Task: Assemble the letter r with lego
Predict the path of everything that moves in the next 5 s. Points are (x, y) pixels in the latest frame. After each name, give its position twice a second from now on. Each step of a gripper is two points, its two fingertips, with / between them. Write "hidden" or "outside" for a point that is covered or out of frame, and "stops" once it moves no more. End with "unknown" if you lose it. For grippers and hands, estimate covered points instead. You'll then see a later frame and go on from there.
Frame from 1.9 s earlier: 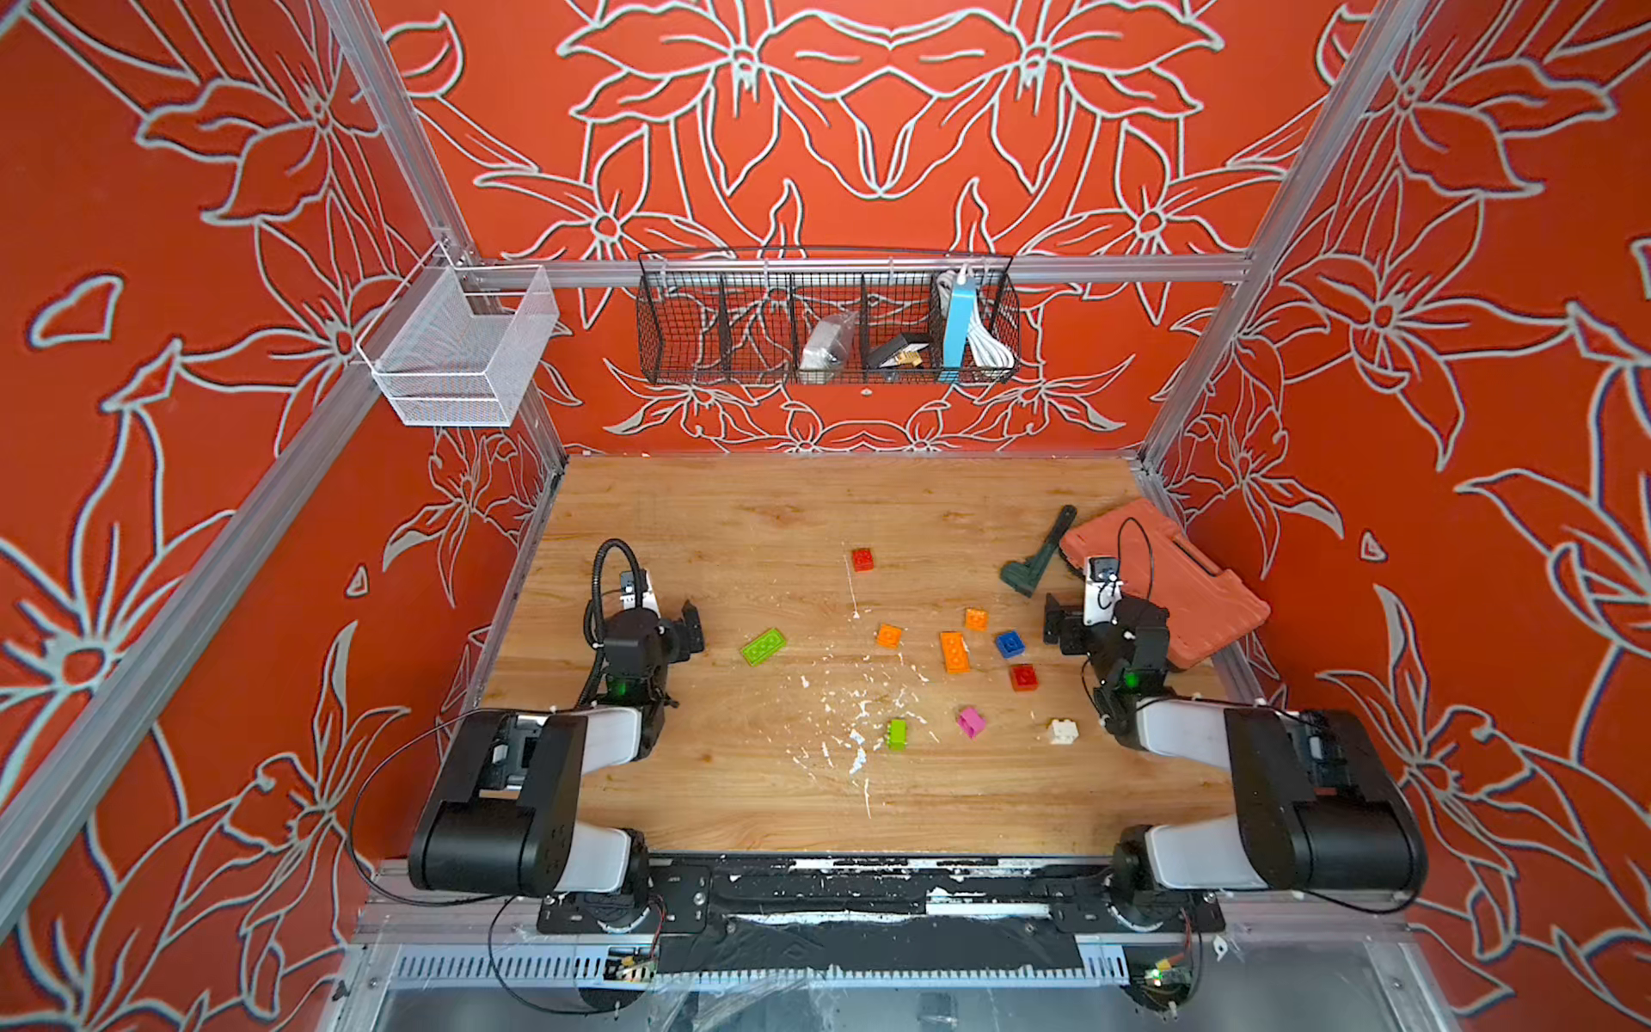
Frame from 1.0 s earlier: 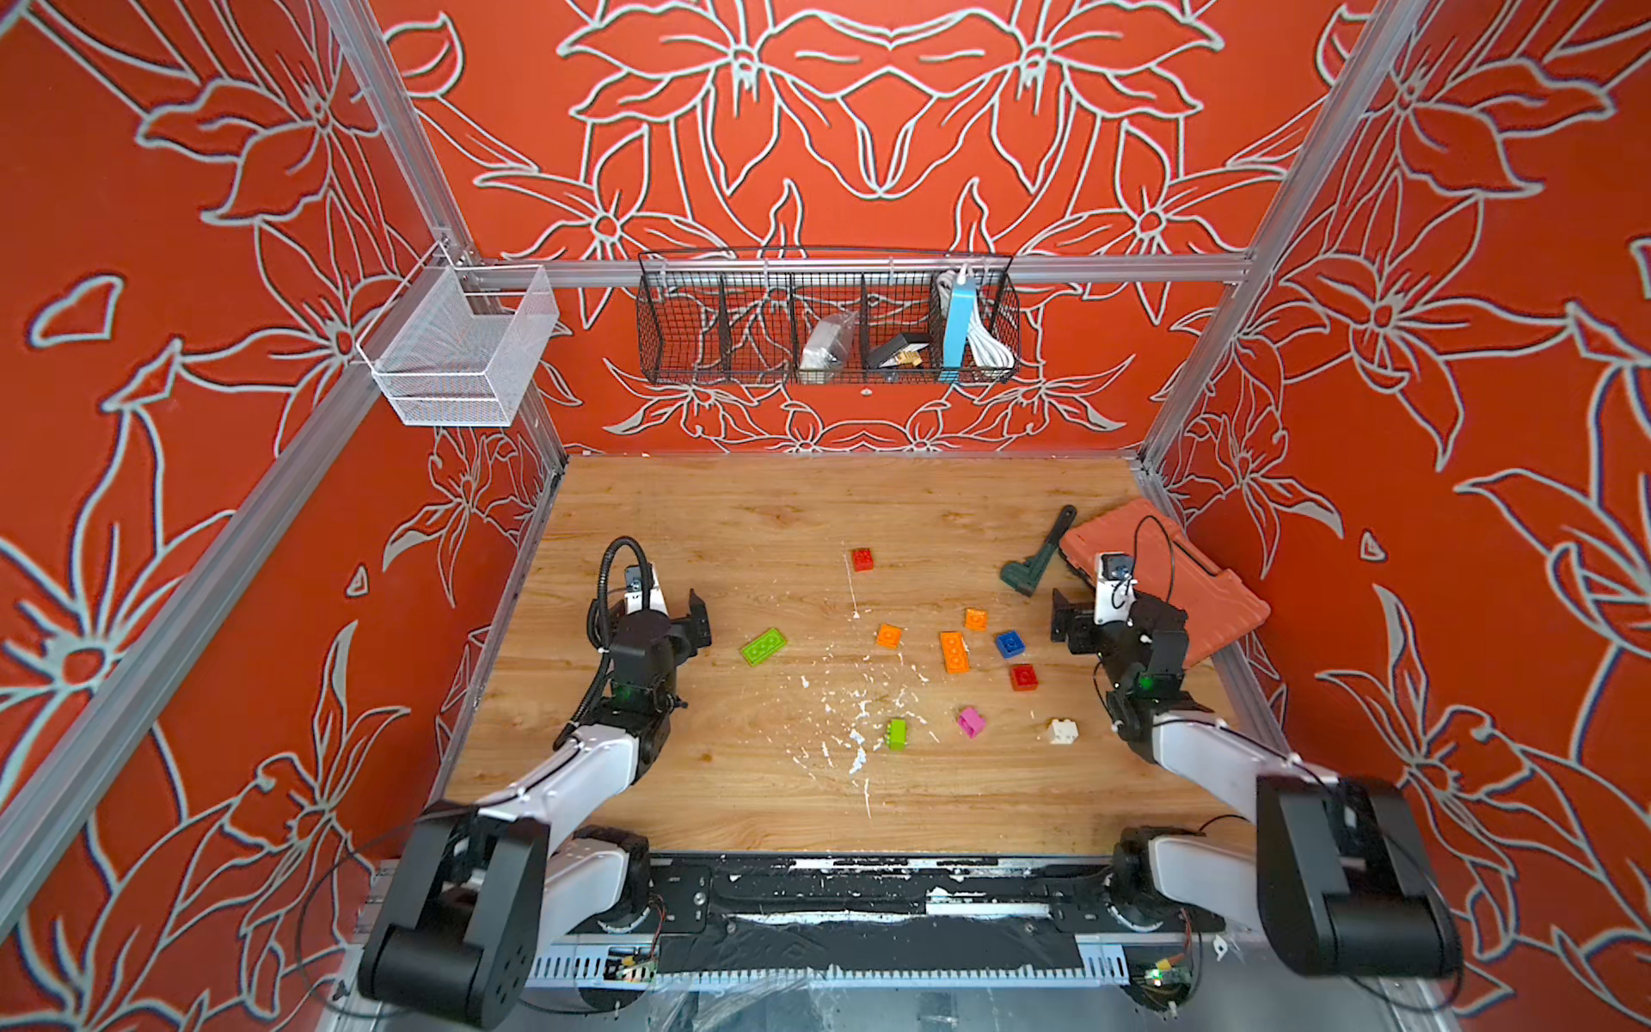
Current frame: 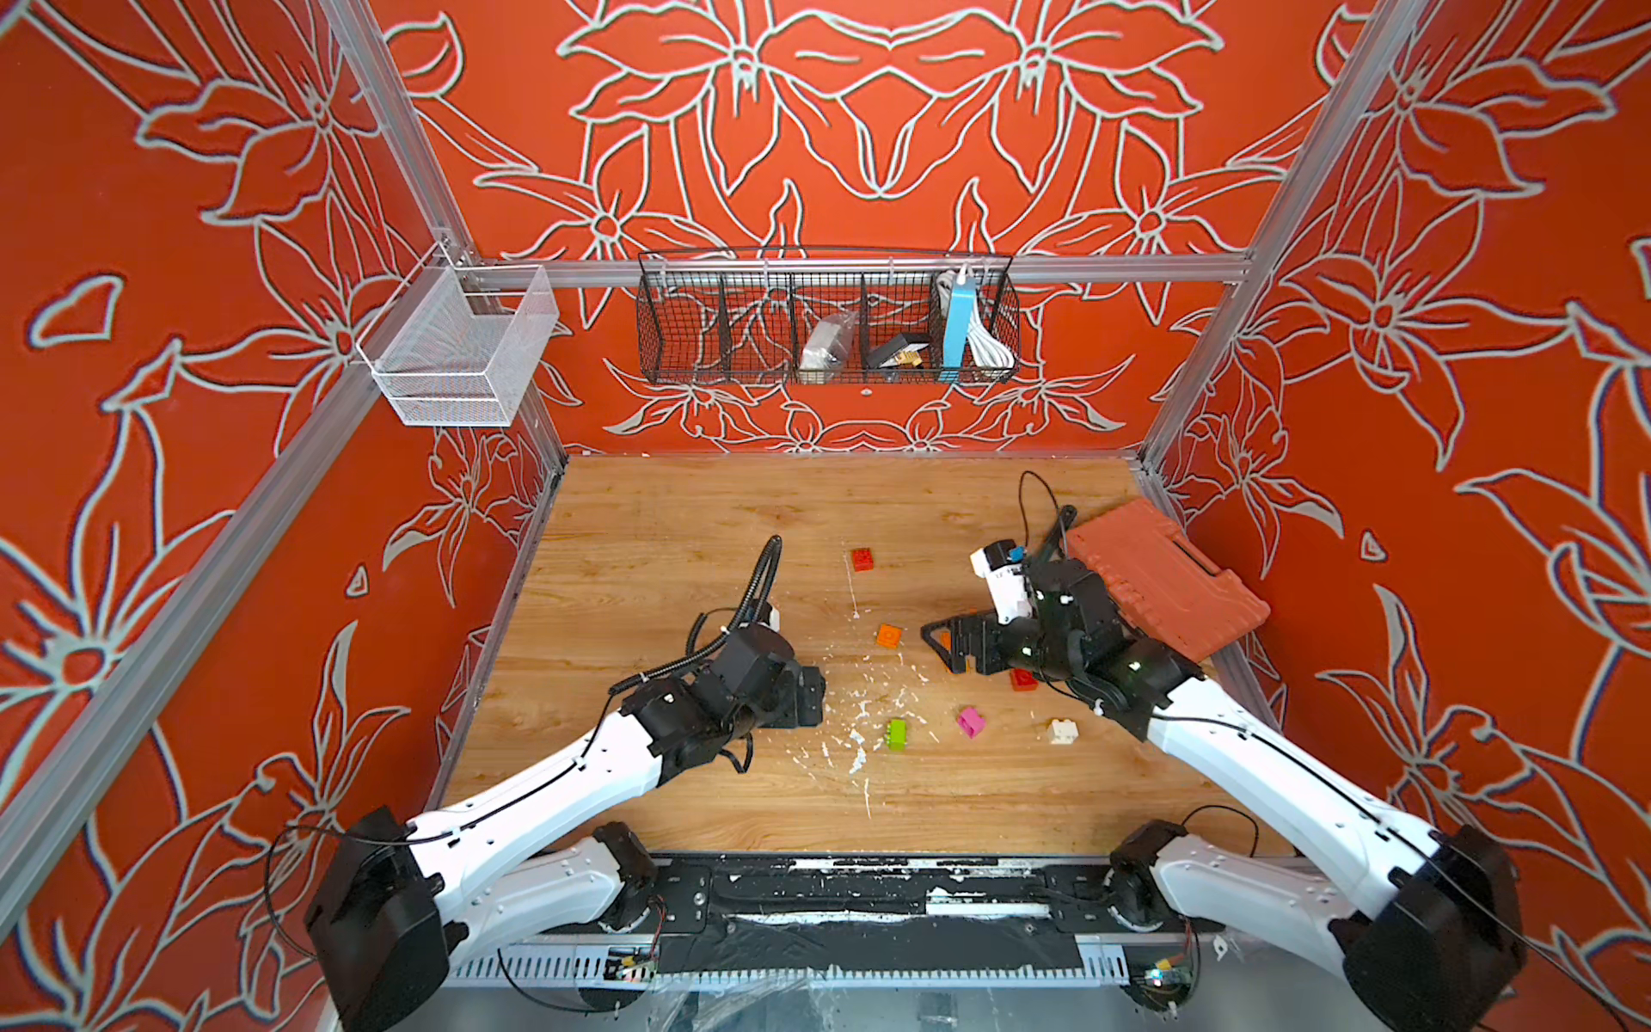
small lime green lego brick: (895, 733) hidden hidden hidden hidden hidden hidden hidden (825, 673) (825, 673) hidden
robot's left gripper: (757, 683)/(821, 682) (742, 709)/(793, 689) (709, 719)/(753, 690) (705, 728)/(749, 699) (704, 731)/(747, 702) (702, 719)/(747, 690) (704, 703)/(751, 674) (703, 709)/(750, 680) (700, 711)/(750, 681) (696, 700)/(753, 678) (779, 683)/(832, 683)
robot's right gripper: (922, 633)/(970, 622) (890, 737)/(924, 692) (888, 758)/(903, 705) (886, 752)/(892, 716) (894, 753)/(897, 732) (865, 714)/(873, 694) (818, 643)/(833, 629) (813, 666)/(828, 654) (808, 680)/(836, 659) (885, 614)/(925, 602) (948, 662)/(987, 657)

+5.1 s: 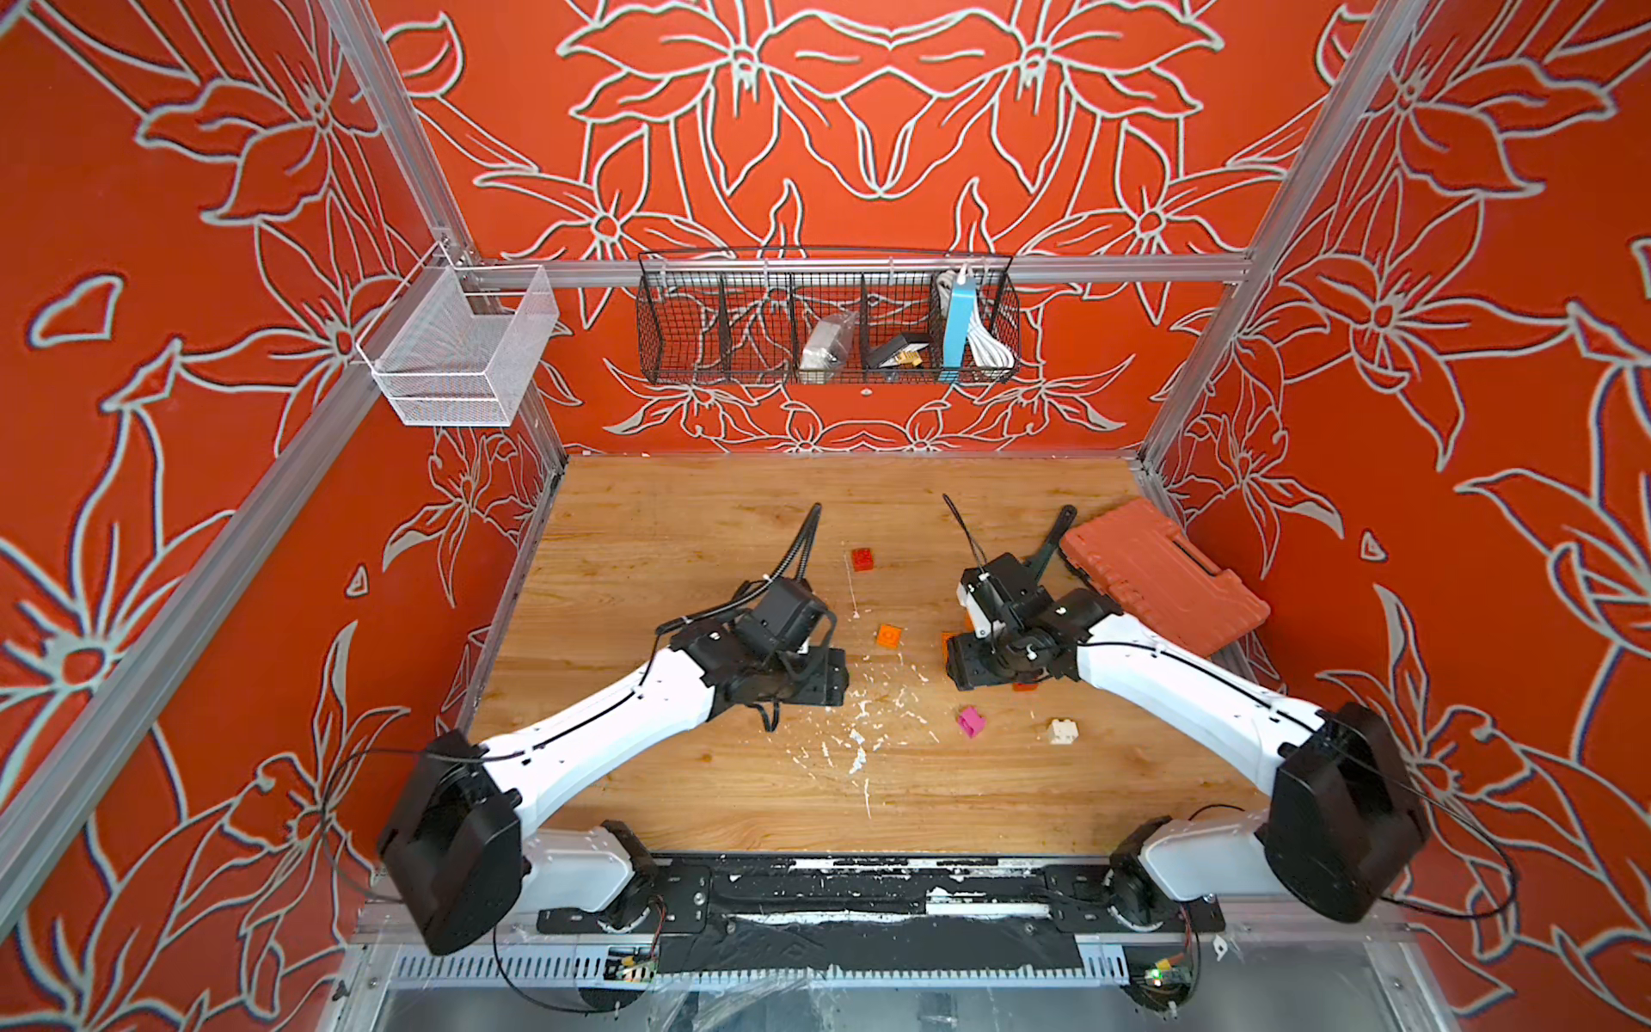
pink lego brick: (970, 720) (970, 720) (970, 720) hidden hidden hidden hidden hidden hidden (893, 668) (881, 668)
robot's left gripper: (794, 678)/(846, 680) (852, 696)/(902, 708) (906, 691)/(954, 725) (953, 710)/(990, 753) (961, 716)/(985, 747) (965, 725)/(979, 742) (963, 723)/(981, 745) (972, 722)/(986, 740) (963, 709)/(978, 727) (903, 637)/(918, 661) (875, 661)/(883, 691)
robot's right gripper: (949, 671)/(989, 664) (962, 718)/(1001, 716) (1031, 674)/(1066, 702) (1057, 673)/(1083, 707) (1056, 678)/(1083, 711) (1056, 678)/(1083, 711) (1057, 682)/(1086, 714) (1057, 686)/(1086, 718) (1053, 679)/(1080, 707) (986, 627)/(1008, 633) (919, 647)/(944, 633)

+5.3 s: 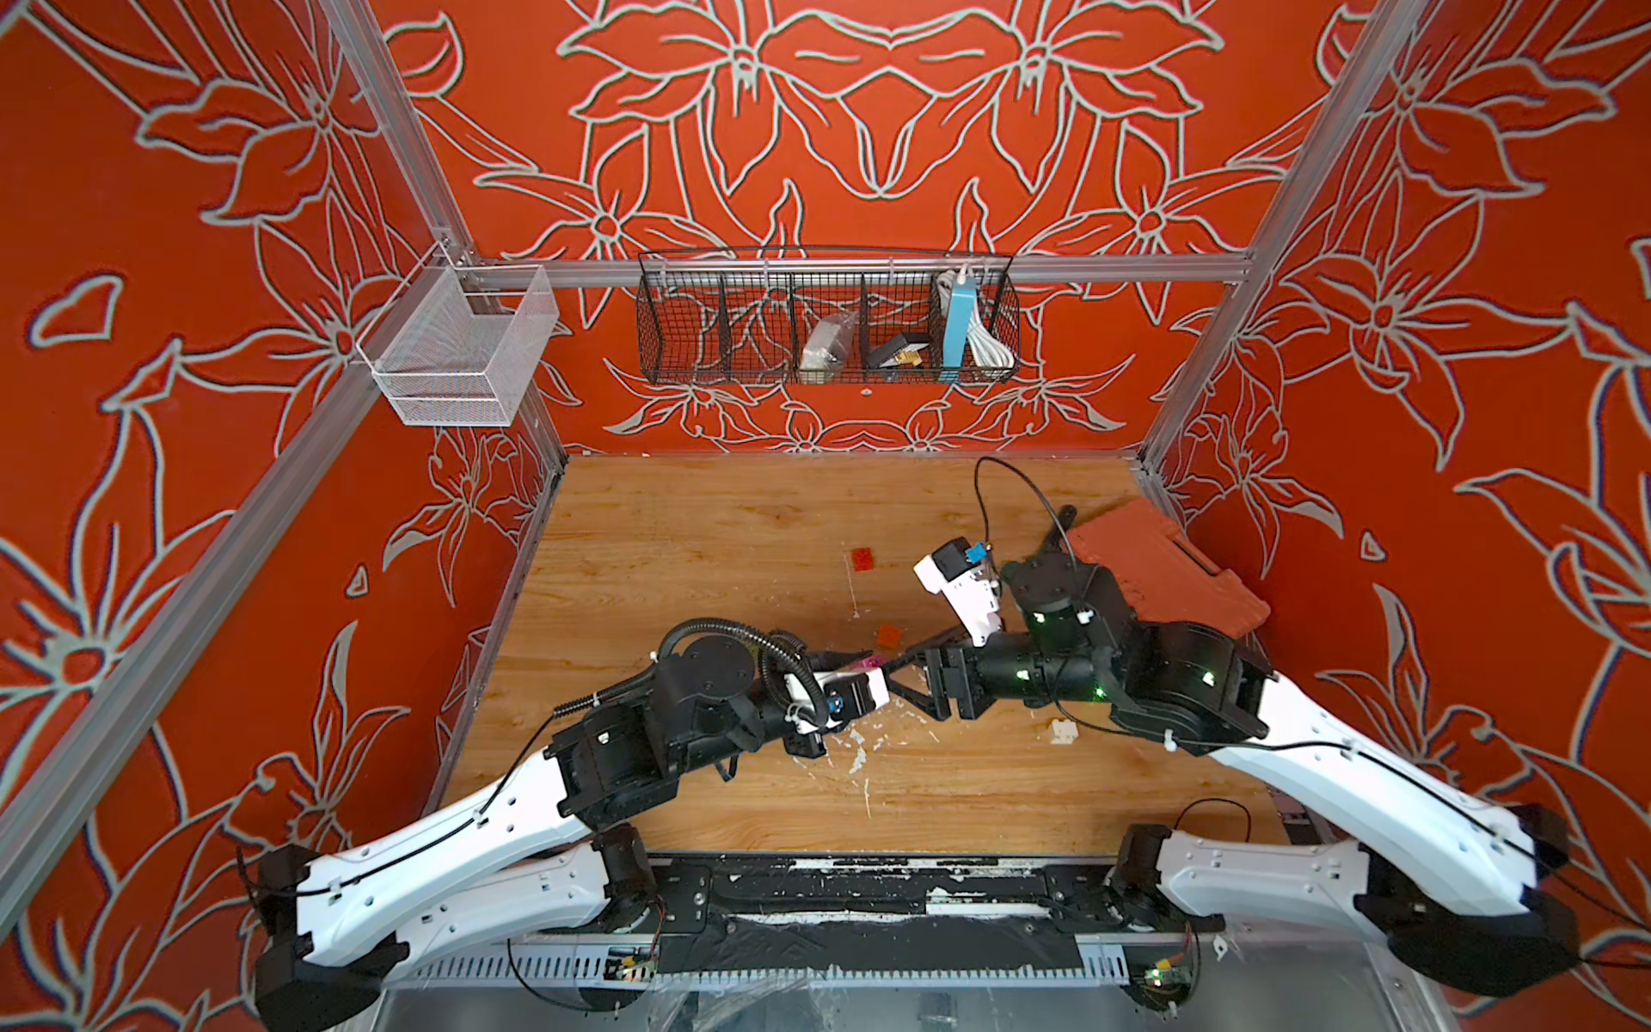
pink lego brick: (872, 668) hidden hidden hidden (908, 666) (910, 674) hidden hidden hidden (828, 663) (828, 663)
robot's left gripper: (871, 658)/(879, 687) (872, 657)/(879, 686) (871, 655)/(879, 684) (871, 656)/(879, 685) (860, 630)/(883, 698) (790, 666)/(845, 718) (719, 706)/(783, 702) (714, 712)/(773, 685) (711, 713)/(759, 679) (722, 717)/(762, 679) (724, 717)/(764, 680)
robot's right gripper: (877, 676)/(908, 657) (859, 672)/(888, 658) (857, 675)/(878, 665) (858, 677)/(874, 670) (871, 669)/(887, 662) (904, 668)/(923, 657) (885, 676)/(904, 665) (847, 666)/(865, 655) (828, 668)/(845, 657) stops

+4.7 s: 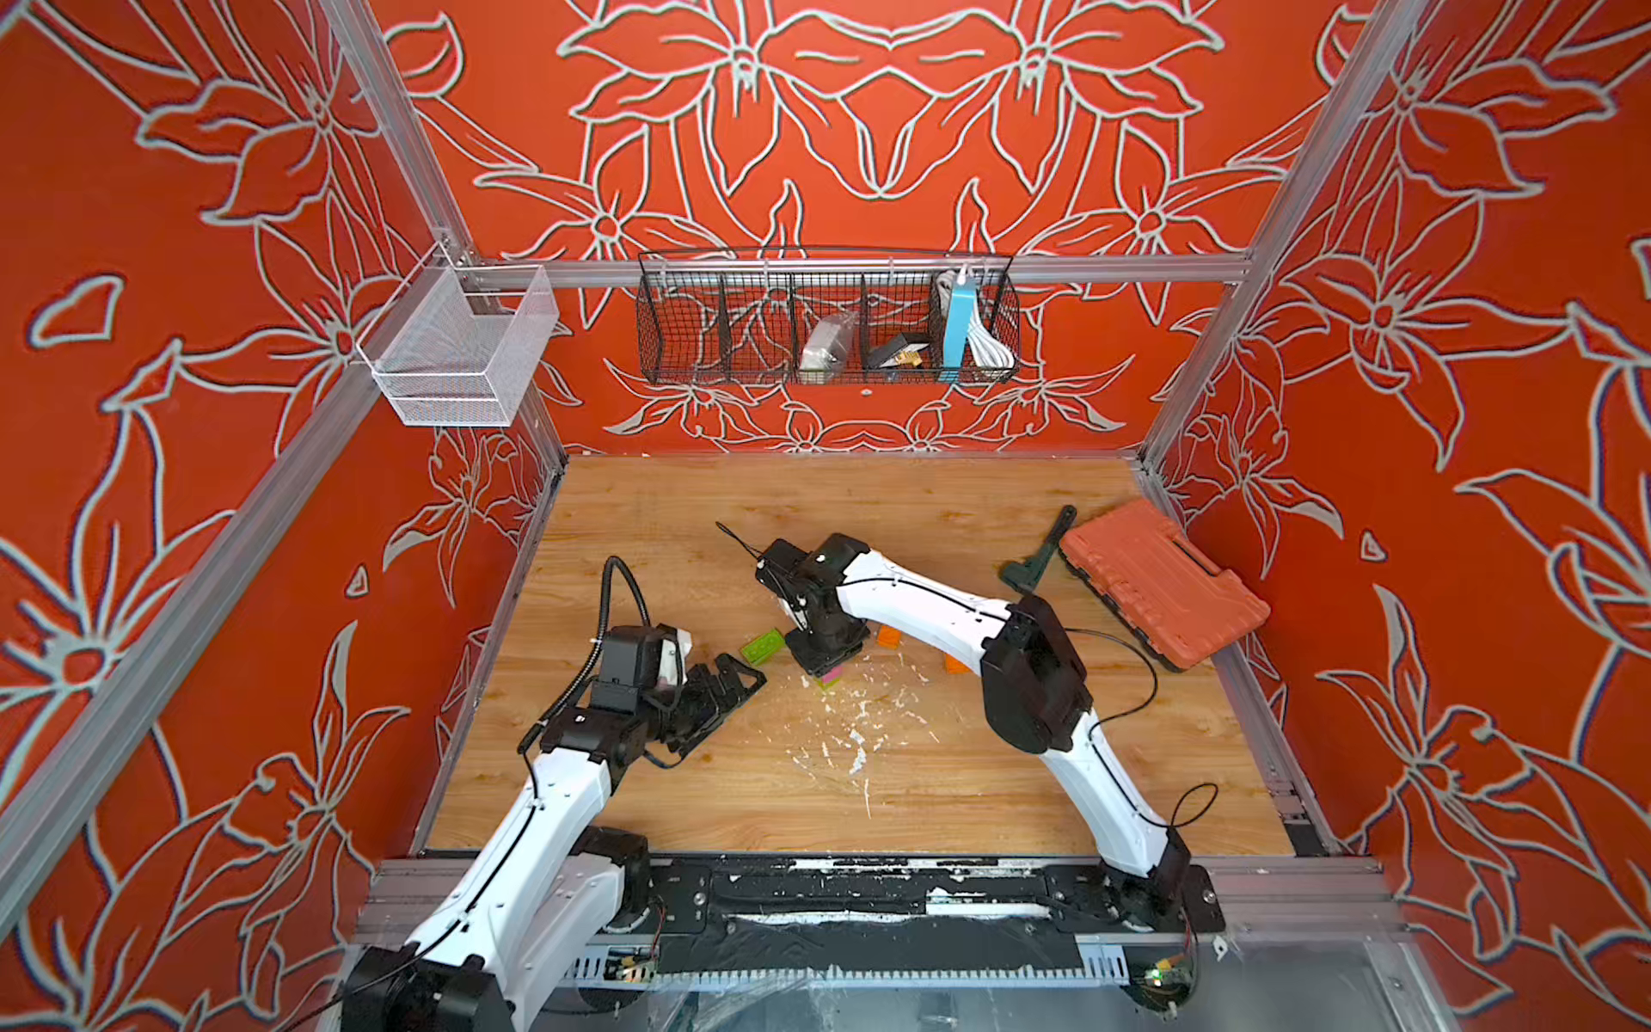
robot's left gripper: (723, 717)/(763, 679) (725, 716)/(765, 679) (726, 716)/(766, 679) (726, 717)/(765, 680) (719, 714)/(760, 677) (708, 695)/(755, 663) (764, 669)/(822, 663) (849, 668)/(902, 677) (849, 686)/(901, 697) (817, 686)/(869, 691) (722, 703)/(770, 685)
robot's right gripper: (818, 671)/(835, 661) (818, 670)/(835, 660) (819, 672)/(836, 662) (820, 680)/(837, 670) (815, 684)/(841, 667) (827, 666)/(870, 642) (965, 644)/(1010, 644) (1012, 671)/(1053, 678) (1010, 676)/(1038, 678) (1001, 680)/(1021, 680) (908, 726)/(927, 720)

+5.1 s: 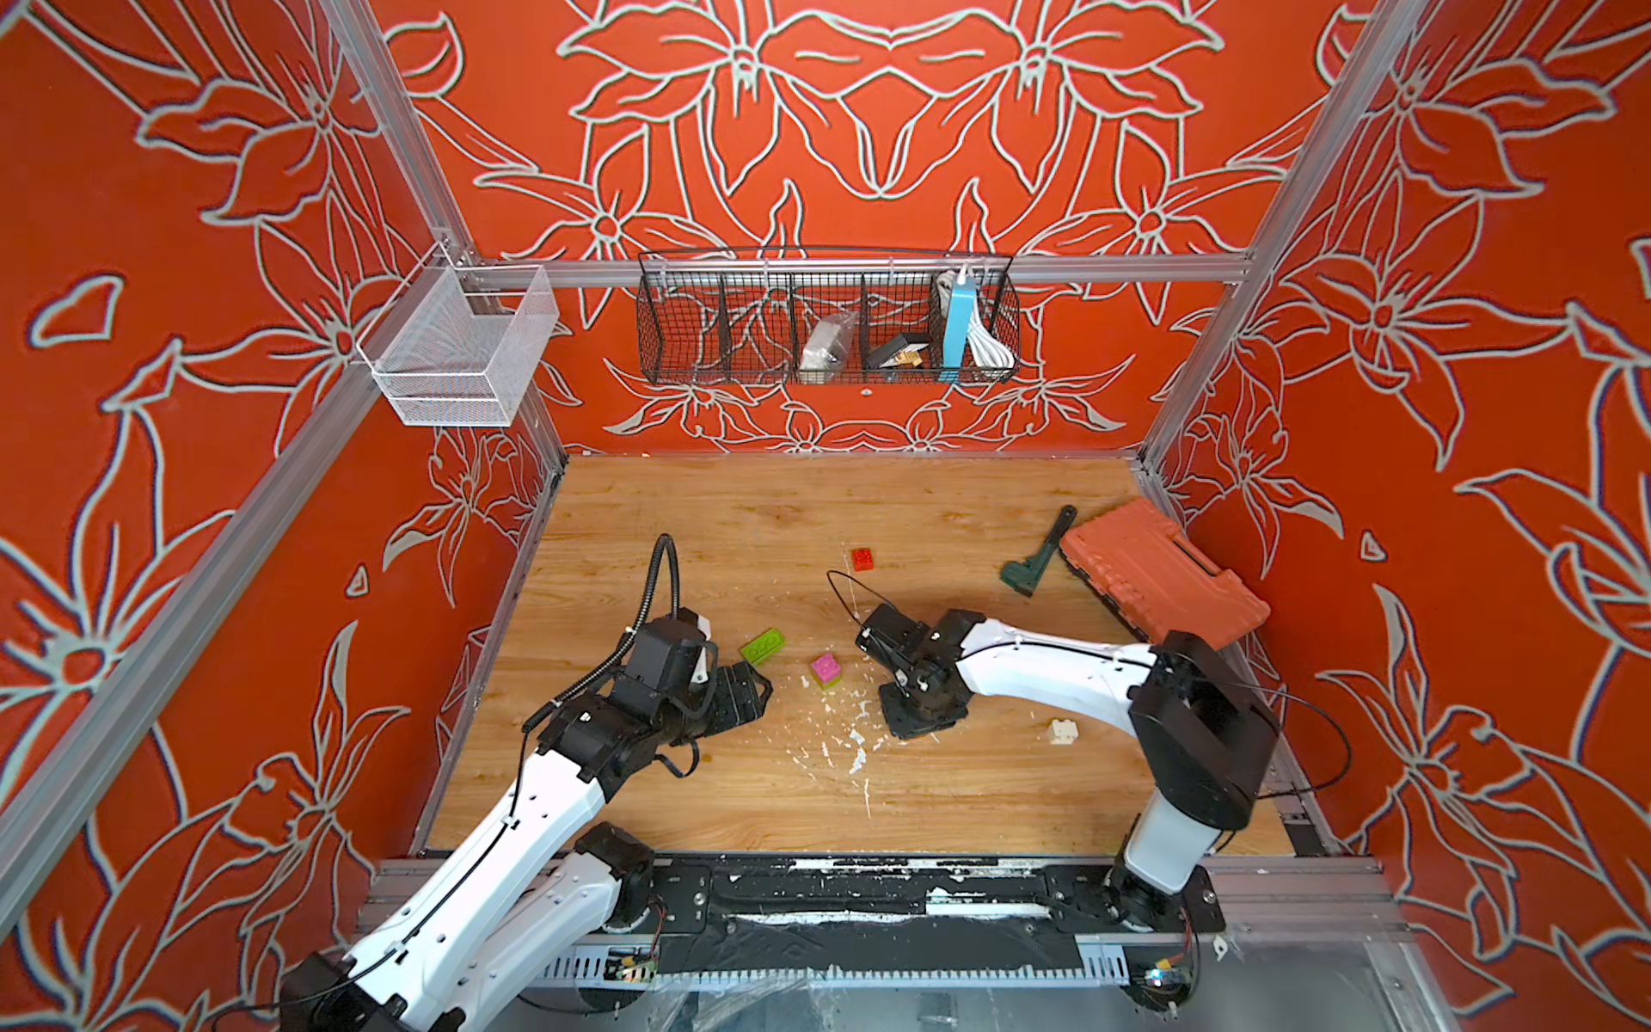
red lego brick: hidden hidden (875, 735) (875, 735) hidden hidden hidden hidden hidden hidden (838, 568)
robot's left gripper: (722, 705)/(770, 687) (723, 715)/(772, 697) (760, 725)/(813, 718) (832, 723)/(887, 719) (848, 731)/(894, 730) (859, 731)/(895, 731) (862, 738)/(889, 738) (869, 736)/(890, 736) (832, 615)/(851, 614) (813, 571)/(830, 588) (828, 546)/(841, 575)
robot's right gripper: (902, 726)/(922, 722) (871, 738)/(905, 732) (904, 703)/(935, 706) (987, 681)/(1017, 696) (998, 696)/(1029, 709) (1001, 701)/(1031, 712) (1003, 702)/(1034, 713) (1007, 693)/(1036, 702) (986, 611)/(1020, 616) (944, 540)/(970, 543) (881, 535)/(897, 525)

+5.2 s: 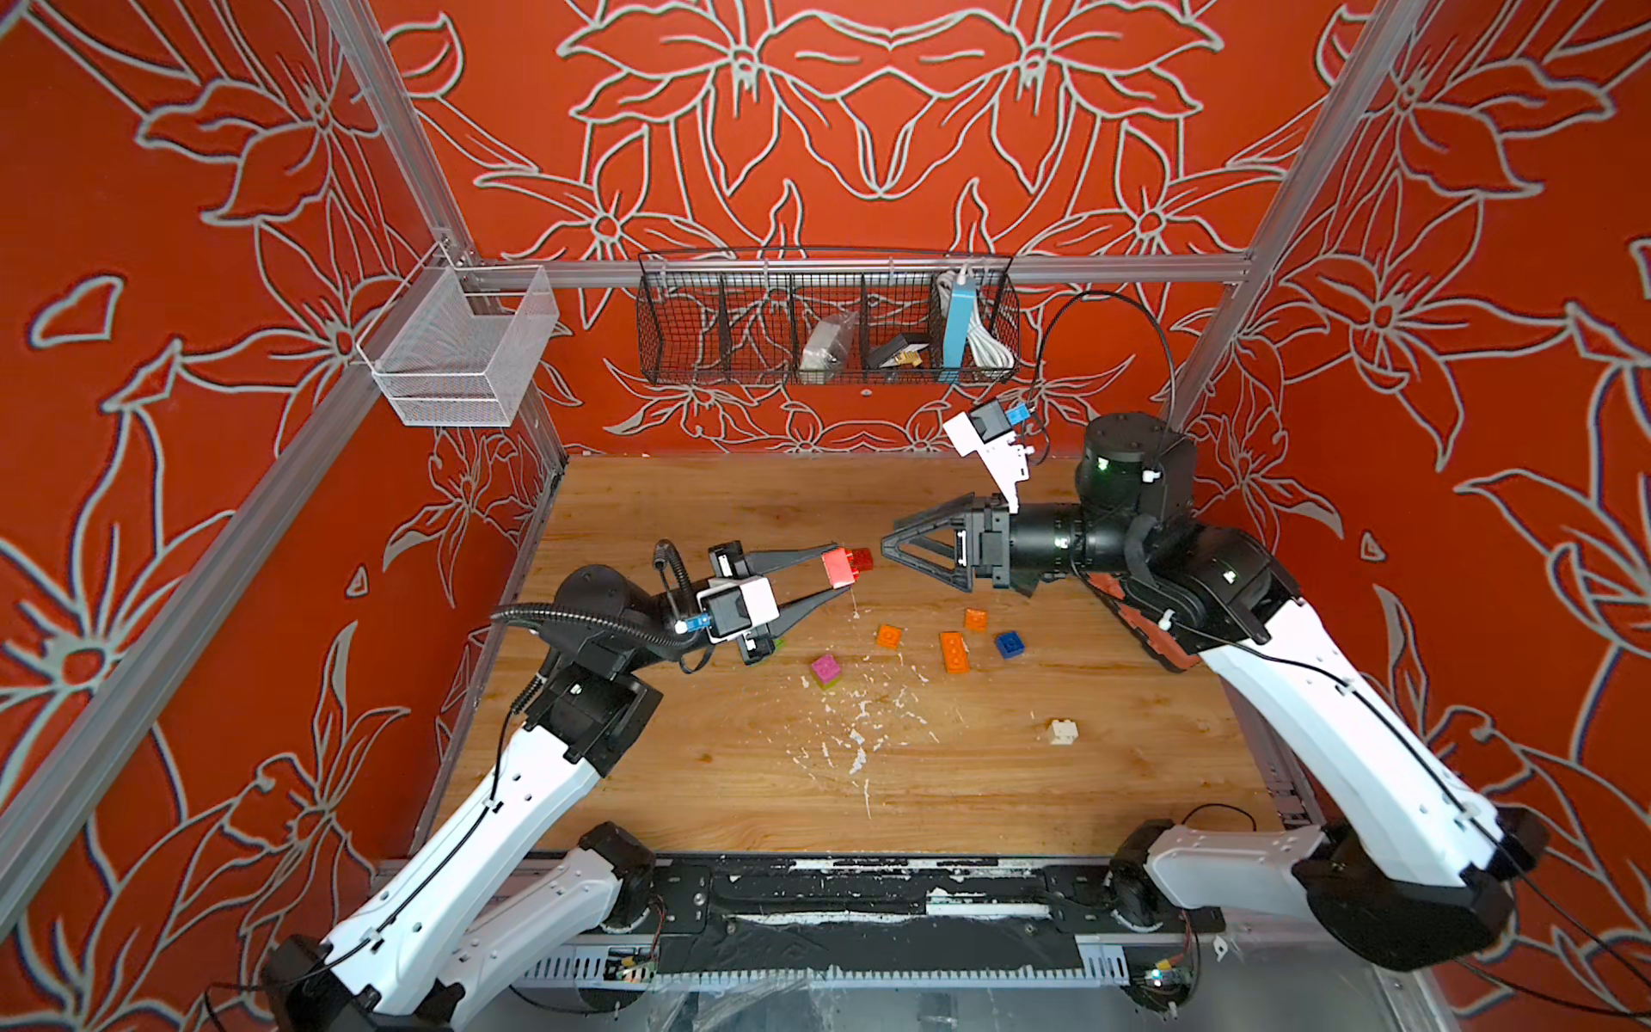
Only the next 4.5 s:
red lego brick: (838, 568) (849, 569) (851, 570) (851, 570) (849, 572) (849, 575) (886, 570) hidden hidden hidden
robot's left gripper: (836, 550)/(847, 583) (851, 553)/(859, 586) (852, 554)/(859, 588) (852, 554)/(859, 588) (851, 556)/(859, 590) (851, 559)/(858, 592) (844, 536)/(865, 636) (778, 598)/(827, 642) (730, 658)/(792, 655) (716, 694)/(780, 682)
robot's right gripper: (881, 547)/(893, 532) (876, 577)/(876, 554) (854, 590)/(853, 575) (846, 585)/(846, 573) (846, 581)/(847, 572) (847, 580)/(848, 574) (874, 572)/(881, 564) (902, 616)/(918, 605) (893, 649)/(910, 637) (853, 651)/(871, 642)

